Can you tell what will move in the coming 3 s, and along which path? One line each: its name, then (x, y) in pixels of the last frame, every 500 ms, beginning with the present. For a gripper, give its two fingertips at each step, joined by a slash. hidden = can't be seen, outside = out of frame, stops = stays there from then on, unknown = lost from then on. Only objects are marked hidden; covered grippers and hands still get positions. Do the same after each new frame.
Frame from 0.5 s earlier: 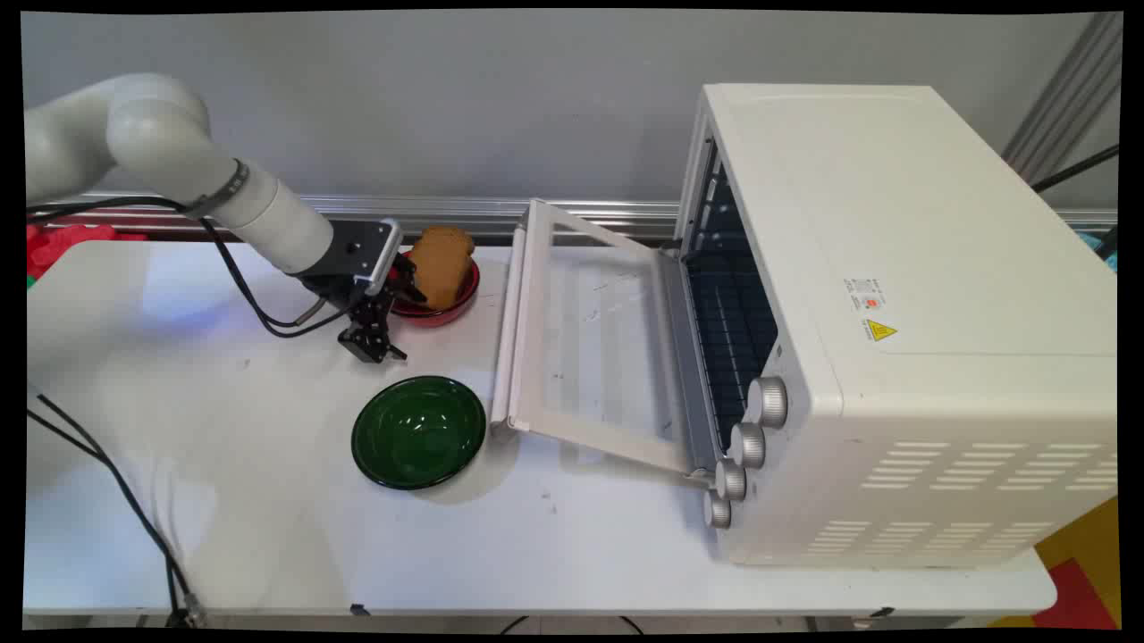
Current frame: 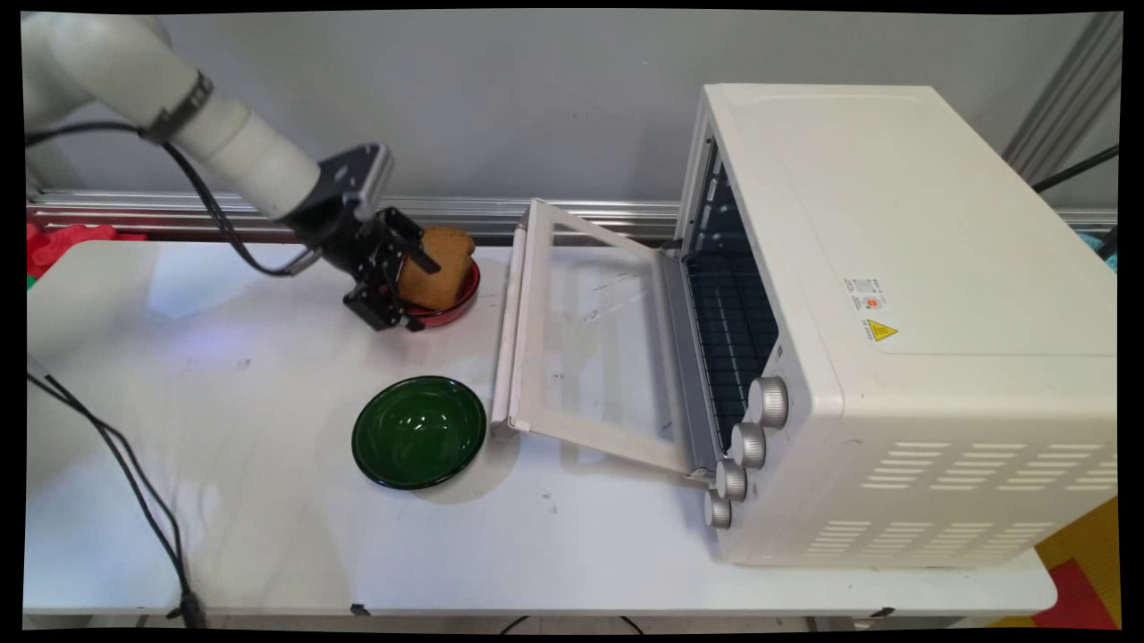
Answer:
white oven door with glass window: (597, 339) (597, 339) (597, 339) (597, 339) (597, 339) (600, 334) (615, 318)
black robot gripper: (438, 270)/(422, 327) (443, 279)/(431, 319) (448, 289)/(440, 310) (459, 300)/(454, 308) (492, 319)/(487, 328) (522, 320)/(518, 329) (550, 296)/(546, 305)

